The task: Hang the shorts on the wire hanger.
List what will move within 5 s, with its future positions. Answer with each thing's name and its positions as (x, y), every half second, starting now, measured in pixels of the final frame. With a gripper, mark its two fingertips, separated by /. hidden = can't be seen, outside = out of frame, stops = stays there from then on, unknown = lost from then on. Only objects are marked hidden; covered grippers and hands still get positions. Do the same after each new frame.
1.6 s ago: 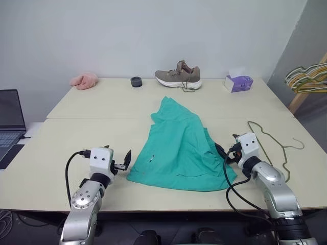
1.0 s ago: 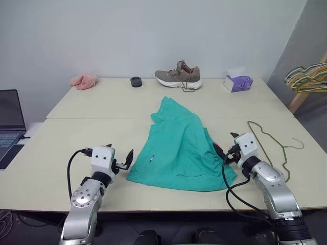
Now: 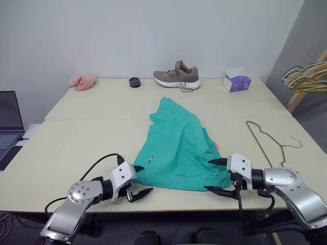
teal shorts: (180, 152) (175, 149) (171, 147) (166, 128) (157, 45) (157, 76) (155, 126) (155, 157) (156, 163) (151, 166) (147, 168)
olive green wire hanger: (272, 148) (267, 145) (262, 142) (258, 139) (256, 135) (257, 135) (258, 137) (259, 138) (263, 140) (256, 138) (250, 139)
left gripper: (145, 168)/(154, 188) (144, 170)/(151, 183) (144, 172)/(147, 179) (140, 145)/(141, 147) (121, 4)/(123, 6) outside outside (128, 190)/(132, 203) (146, 157)/(149, 183) (157, 140)/(161, 164) (160, 137)/(165, 160)
right gripper: (207, 162)/(203, 186) (209, 163)/(206, 179) (210, 164)/(209, 172) (210, 138)/(210, 140) (203, 5)/(203, 8) outside outside (206, 169)/(207, 178) (223, 131)/(213, 149) (251, 128)/(241, 139) (257, 135)/(252, 141)

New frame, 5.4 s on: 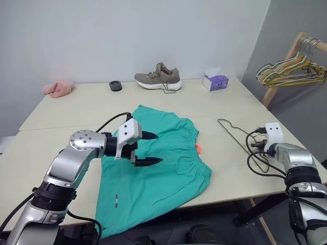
olive green wire hanger: (247, 143) (218, 117) (193, 121) (175, 126) (165, 132) (166, 137) (172, 146) (174, 150) (190, 147) (220, 143) (230, 143)
left gripper: (159, 137)/(163, 159) (137, 120)/(147, 134) (136, 130)/(144, 139) (143, 147)/(147, 152) (146, 159)/(147, 161) (142, 158)/(143, 161) (144, 158)/(144, 161) (142, 155)/(144, 159) (134, 136)/(140, 146) (122, 138)/(129, 146) (129, 143)/(135, 155)
right gripper: (252, 143)/(251, 145) (228, 112)/(227, 114) (203, 111)/(203, 113) (186, 116)/(186, 118) (181, 119)/(181, 127) (201, 119)/(197, 144) (193, 145)/(193, 163) (196, 155)/(195, 158) (212, 157)/(211, 160) (236, 164)/(234, 166) (241, 169)/(240, 171)

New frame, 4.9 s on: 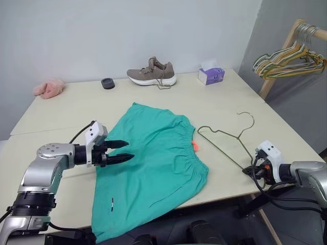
teal shorts: (147, 168) (147, 168) (146, 168) (145, 168) (144, 168) (143, 168) (142, 168) (140, 169) (138, 170) (137, 171) (136, 173)
olive green wire hanger: (232, 143) (224, 143) (216, 142) (206, 141) (193, 136) (180, 132) (170, 131) (172, 133) (171, 136) (168, 138) (165, 134)
left gripper: (129, 143)/(135, 155) (127, 140)/(133, 154) (124, 137)/(132, 152) (122, 135)/(131, 151) (126, 127)/(133, 145) (131, 119)/(136, 140) (135, 114)/(141, 138) (129, 117)/(133, 139) (135, 121)/(137, 142) (137, 125)/(139, 143) (137, 140)/(139, 142)
right gripper: (243, 169)/(242, 171) (234, 168)/(232, 170) (225, 167)/(223, 169) (213, 166)/(211, 168) (205, 157)/(204, 159) (198, 148)/(196, 150) (192, 142)/(191, 144) (194, 144)/(194, 146) (195, 144)/(194, 146) (192, 145)/(191, 147) (197, 145)/(195, 151)

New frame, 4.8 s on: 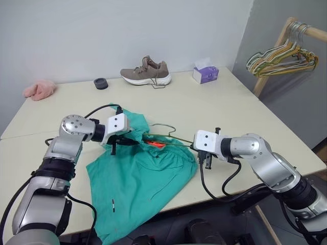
teal shorts: (136, 172) (135, 173) (134, 174) (133, 174) (132, 174) (139, 173) (150, 171) (153, 171) stops
olive green wire hanger: (166, 139) (163, 126) (161, 117) (160, 117) (160, 118) (159, 116) (158, 119) (155, 128) (154, 126) (156, 122) (157, 114)
left gripper: (137, 140)/(139, 143) (136, 138)/(138, 140) (134, 137)/(136, 139) (134, 137)/(136, 139) (134, 138)/(136, 140) (135, 139)/(136, 141) (131, 143)/(132, 145) (123, 149)/(124, 150) (122, 147)/(123, 148) (124, 145)/(125, 147) (127, 138)/(128, 140)
right gripper: (191, 145)/(190, 148) (207, 143)/(202, 156) (206, 147)/(196, 164) (196, 151)/(185, 166) (192, 154)/(183, 164) (188, 154)/(186, 156) (196, 142)/(195, 144) (198, 138)/(197, 140) (199, 137)/(198, 139) (200, 139)/(199, 141) (199, 140)/(198, 142)

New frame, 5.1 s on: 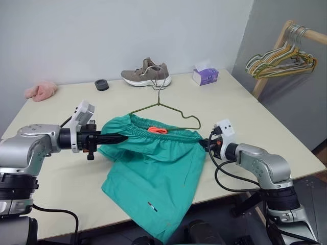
teal shorts: (154, 169) (154, 170) (155, 170) (156, 170) (158, 169) (161, 172) (165, 175) (168, 175) (173, 174) (196, 168) (253, 151)
olive green wire hanger: (157, 112) (157, 115) (156, 120) (156, 123) (162, 127) (170, 131) (175, 136) (178, 139) (187, 136) (226, 133) (293, 115)
left gripper: (127, 136)/(128, 138) (127, 139)/(128, 141) (124, 141)/(125, 143) (122, 142)/(123, 144) (129, 146)/(130, 148) (136, 151)/(137, 153) (140, 154)/(140, 156) (142, 151)/(143, 153) (128, 132)/(134, 141) (147, 124)/(154, 141) (191, 117)/(199, 139)
right gripper: (199, 140)/(198, 142) (200, 139)/(199, 141) (201, 140)/(200, 142) (202, 138)/(201, 140) (198, 136)/(196, 139) (203, 134)/(196, 146) (199, 144)/(194, 154) (194, 153)/(191, 155) (201, 154)/(199, 156) (230, 157)/(229, 159) outside

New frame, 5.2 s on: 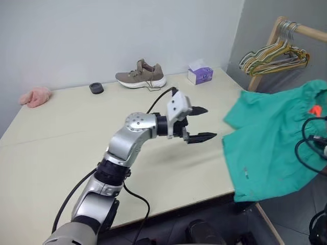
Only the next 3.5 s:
teal shorts: (281, 141) (310, 139) (313, 139) (313, 136) (313, 135) (316, 153) (320, 175) (322, 190)
left gripper: (208, 111)/(218, 134) (236, 96)/(246, 122) (260, 72)/(274, 101) (287, 68)/(299, 100) (287, 73)/(297, 105) (223, 95)/(238, 116) (144, 120)/(165, 129) (96, 131)/(121, 131)

